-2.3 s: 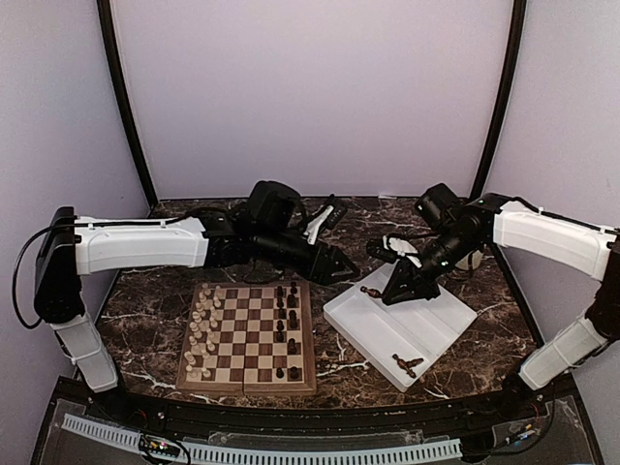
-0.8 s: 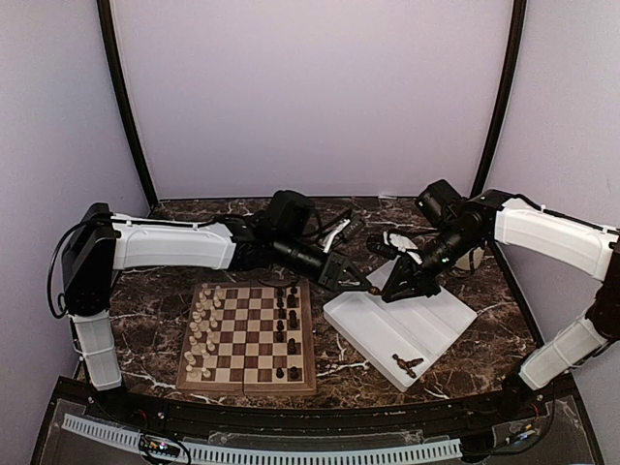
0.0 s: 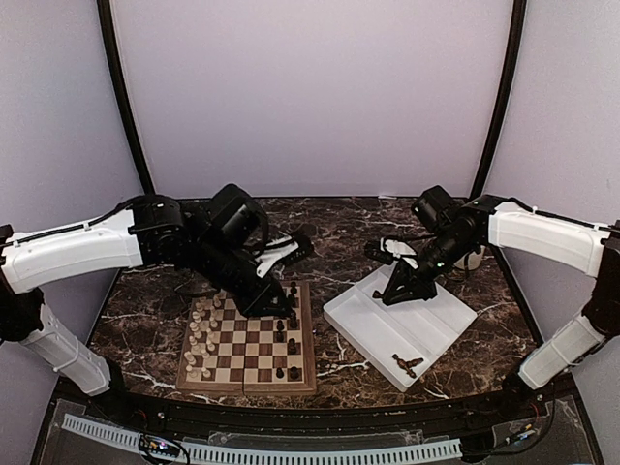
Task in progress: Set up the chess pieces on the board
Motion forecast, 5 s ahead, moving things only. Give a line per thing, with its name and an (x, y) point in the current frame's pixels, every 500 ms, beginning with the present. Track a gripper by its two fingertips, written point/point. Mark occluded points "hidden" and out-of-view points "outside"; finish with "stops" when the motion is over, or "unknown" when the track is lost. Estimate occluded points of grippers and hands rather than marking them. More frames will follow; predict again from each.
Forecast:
dark chess piece: (379, 295) (379, 296) (379, 296) (379, 296) (379, 297) (379, 297) (378, 295) (356, 280) (352, 275) stops
robot's left gripper: (287, 309)/(289, 312) (272, 345)/(274, 350) (278, 345)/(281, 349) (278, 344)/(280, 348) (278, 343)/(281, 348) (276, 342)/(282, 352) (267, 303)/(280, 324) (325, 251)/(342, 252) (344, 263)/(354, 261) (345, 264)/(350, 262) (346, 270)/(351, 268)
robot's right gripper: (386, 301)/(386, 297) (386, 301)/(386, 298) (386, 301)/(386, 298) (385, 302)/(386, 299) (385, 303)/(385, 300) (385, 303)/(385, 300) (385, 302)/(385, 298) (360, 281)/(359, 277) (354, 275)/(354, 271) stops

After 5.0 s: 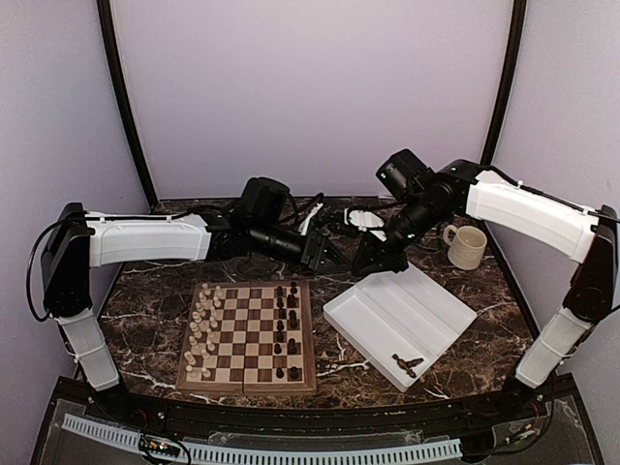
dark chess piece: (351, 272) (377, 224) (368, 210) (360, 209) (355, 207) (354, 210) (345, 232) (312, 272) (298, 298) (296, 307) (294, 309)
robot's left gripper: (346, 270)/(351, 268) (342, 256)/(345, 255) (345, 210)/(347, 210) (347, 211)/(348, 210) (347, 214)/(349, 213) (338, 221)/(347, 220) (252, 189)/(278, 191) (214, 199)/(245, 199) (201, 205)/(232, 204) (200, 209)/(231, 207) (201, 211)/(232, 210)
robot's right gripper: (354, 274)/(354, 269) (379, 226)/(382, 216) (371, 211)/(369, 214) (360, 212)/(357, 215) (357, 212)/(356, 214) (356, 204)/(357, 204) (356, 228)/(358, 226) (315, 267)/(316, 263) (303, 302)/(303, 298) (301, 305)/(301, 302) (299, 308)/(298, 304)

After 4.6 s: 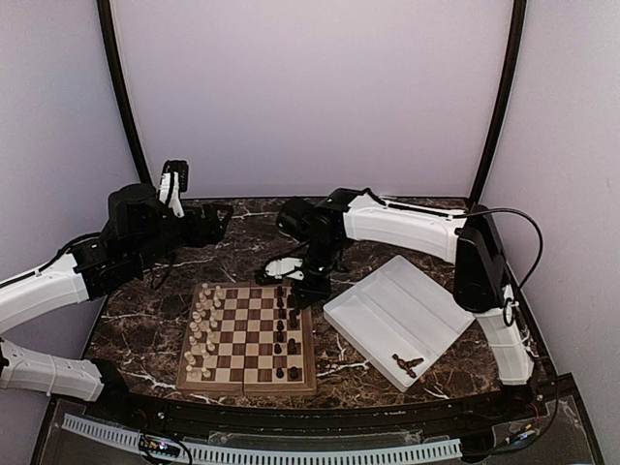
dark chess pawn: (399, 360) (399, 360) (399, 360) (399, 360) (399, 360) (399, 360) (399, 360) (399, 360) (398, 355) (381, 315) (367, 290)
dark chess piece: (415, 362) (415, 362) (415, 362) (415, 362) (415, 362) (415, 362) (415, 362) hidden hidden hidden (371, 303)
dark chess piece: (409, 371) (409, 371) (409, 371) (409, 371) (409, 371) (409, 371) (409, 371) (415, 368) (414, 363) (394, 327) (379, 305)
robot's left gripper: (200, 210)/(231, 209) (201, 211)/(232, 210) (202, 214)/(233, 212) (203, 215)/(233, 214) (203, 215)/(234, 214) (208, 216)/(238, 217) (228, 209)/(256, 210) (233, 211)/(260, 211) (235, 211)/(261, 211) (259, 227)/(281, 229) (324, 266)/(338, 264)
robot's right gripper: (301, 307)/(301, 304) (298, 308)/(298, 304) (297, 311)/(297, 307) (297, 310)/(297, 304) (298, 311)/(298, 303) (349, 305)/(349, 294) (408, 359)/(407, 345) (404, 367)/(404, 358) (405, 364)/(405, 354) (384, 325)/(384, 319) (369, 298)/(370, 293)

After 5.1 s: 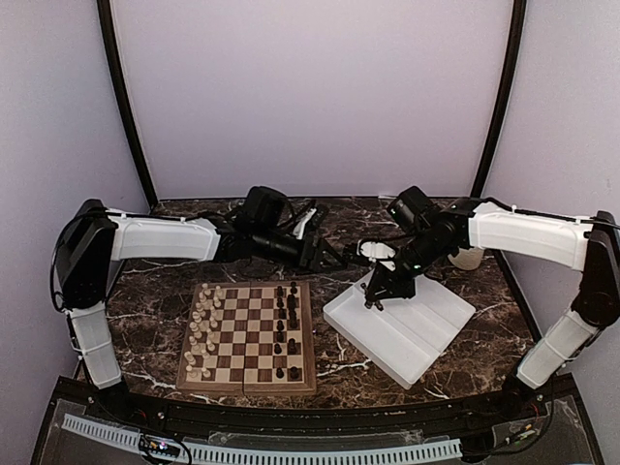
dark chess pawn: (365, 289) (362, 284) (362, 284) (311, 269) (276, 325) (277, 344) (278, 357) stops
dark chess piece: (369, 302) (365, 296) (365, 296) (376, 306) (375, 311) stops
dark chess piece: (377, 304) (373, 298) (373, 298) (382, 309) stops
robot's left gripper: (333, 270)/(346, 267) (355, 283)/(363, 280) (360, 280)/(361, 279) (306, 269)/(308, 269) (270, 321)/(273, 325) (273, 343)/(275, 347) (278, 354)/(280, 358) (285, 356)/(286, 359) (282, 356)/(283, 360) (278, 351)/(282, 362) (275, 329)/(284, 349)
robot's right gripper: (368, 298)/(369, 292) (364, 291)/(365, 286) (365, 292)/(365, 286) (374, 303)/(375, 298) stops

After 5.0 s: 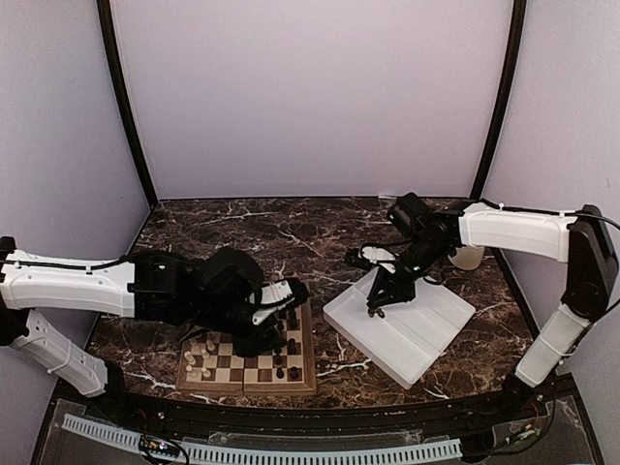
dark chess piece: (371, 311) (379, 257) (381, 238) (376, 235) (373, 233) (365, 230) (349, 238) (305, 305) hidden hidden hidden
dark chess piece: (379, 312) (383, 261) (385, 243) (381, 239) (380, 237) (383, 246) (386, 260) (392, 283) (391, 293) stops
robot's left gripper: (276, 323)/(285, 344) (325, 253)/(346, 269) (354, 243)/(360, 250) (368, 237)/(367, 243) (367, 241)/(366, 243) (367, 241)/(366, 242) (352, 235)/(354, 235) (287, 296)/(290, 299) (288, 344)/(290, 349) (275, 345)/(277, 350) (228, 349)/(231, 353)
robot's right gripper: (371, 304)/(371, 300) (376, 248)/(376, 245) (379, 229)/(377, 226) (375, 227)/(374, 225) (375, 224)/(373, 221) (374, 223)/(373, 220) (382, 252)/(382, 249) (388, 276)/(389, 273) (383, 285)/(384, 282) stops

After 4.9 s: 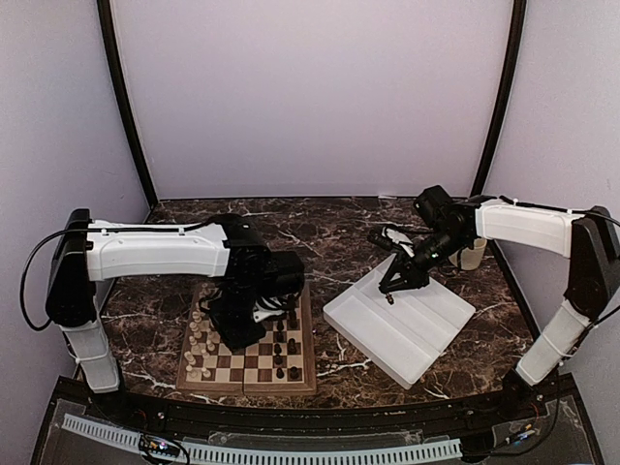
dark chess piece: hidden hidden (251, 359) (254, 359) (258, 358) (283, 333) (294, 344) (295, 348) (295, 351) (295, 354) (294, 358)
robot's left gripper: (232, 347)/(235, 351) (235, 357)/(239, 361) (239, 353)/(248, 364) (248, 355)/(255, 362) (252, 359)/(255, 361) (281, 328)/(283, 330) (292, 339)/(294, 342) (293, 344)/(295, 347) (295, 349)/(296, 352) (293, 350)/(295, 353) (292, 354)/(294, 357)

